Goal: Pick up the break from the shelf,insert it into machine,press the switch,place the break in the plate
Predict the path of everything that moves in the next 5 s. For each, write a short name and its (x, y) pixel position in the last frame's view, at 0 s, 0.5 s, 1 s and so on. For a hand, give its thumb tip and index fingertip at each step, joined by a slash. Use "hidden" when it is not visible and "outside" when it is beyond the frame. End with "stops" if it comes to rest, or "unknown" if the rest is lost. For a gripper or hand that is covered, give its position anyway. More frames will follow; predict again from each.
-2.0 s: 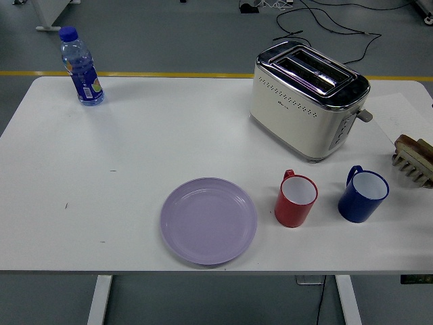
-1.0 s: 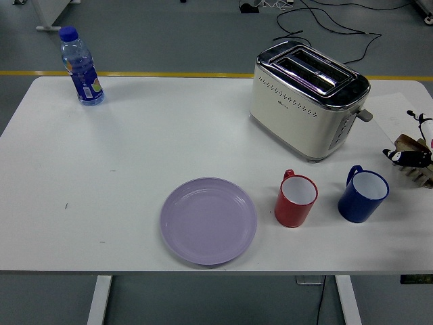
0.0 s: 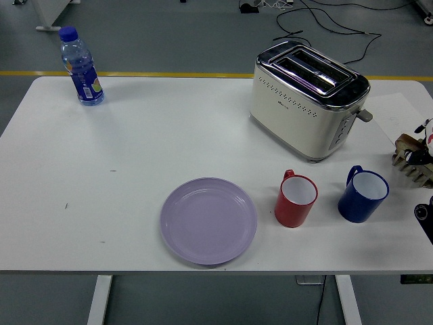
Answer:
slice of bread: (415, 158) (415, 154) (419, 140) (430, 106) (413, 43) (352, 16) (308, 37) (310, 51) (315, 48) (315, 55) (311, 71)
five-fingered robot hand: (407, 152)/(415, 132) (413, 148)/(417, 137) (424, 127)/(428, 120) outside (428, 21)/(430, 17) (361, 1)/(365, 0) (309, 15)/(315, 10) (313, 30)/(316, 20) (316, 28)/(320, 18) (316, 36)/(318, 24) (309, 53)/(307, 33)

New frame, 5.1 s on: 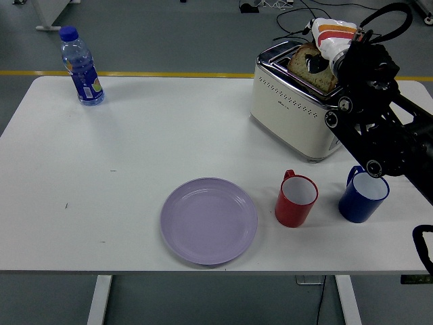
slice of bread: (310, 74) (304, 73) (304, 73) (304, 73) (304, 73) (304, 73) (304, 73) (303, 78) (301, 78) (303, 71) (303, 71)
five-fingered robot hand: (308, 57)/(304, 35) (307, 56)/(323, 3) (375, 32)/(383, 4) (400, 57)/(396, 40) (389, 101)/(381, 90) (379, 120)/(372, 109) (376, 126)/(367, 116) (374, 131)/(366, 122) (377, 138)/(369, 128) (393, 126)/(387, 116) (387, 92)/(398, 70)

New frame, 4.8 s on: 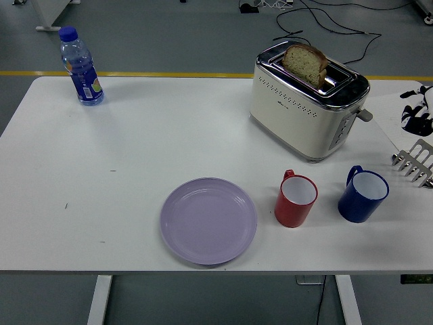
slice of bread: (303, 71) (303, 71) (303, 71) (303, 71) (303, 71) (303, 71) (302, 70) (299, 65) (301, 49) (310, 9) (283, 20)
five-fingered robot hand: (407, 107)/(401, 96) (358, 72)/(385, 39) (320, 53)/(343, 20) (292, 58)/(309, 28) (286, 65)/(302, 39) (297, 68)/(302, 46) (305, 64)/(306, 46) (299, 55)/(300, 38) (300, 31)/(301, 18) outside (293, 2)/(288, 0)

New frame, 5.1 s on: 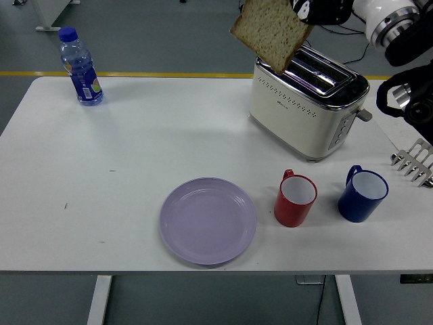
slice of bread: (276, 24) (234, 129) (215, 192) (197, 211) (193, 212) (196, 217) stops
five-fingered robot hand: (293, 2)/(288, 0) (244, 108)/(247, 88) (223, 170)/(225, 152) (207, 189)/(209, 172) (205, 191)/(209, 175) (207, 195)/(208, 178) (205, 195)/(205, 175) (205, 192)/(201, 167) (201, 162)/(199, 129) (293, 31)/(310, 24) outside

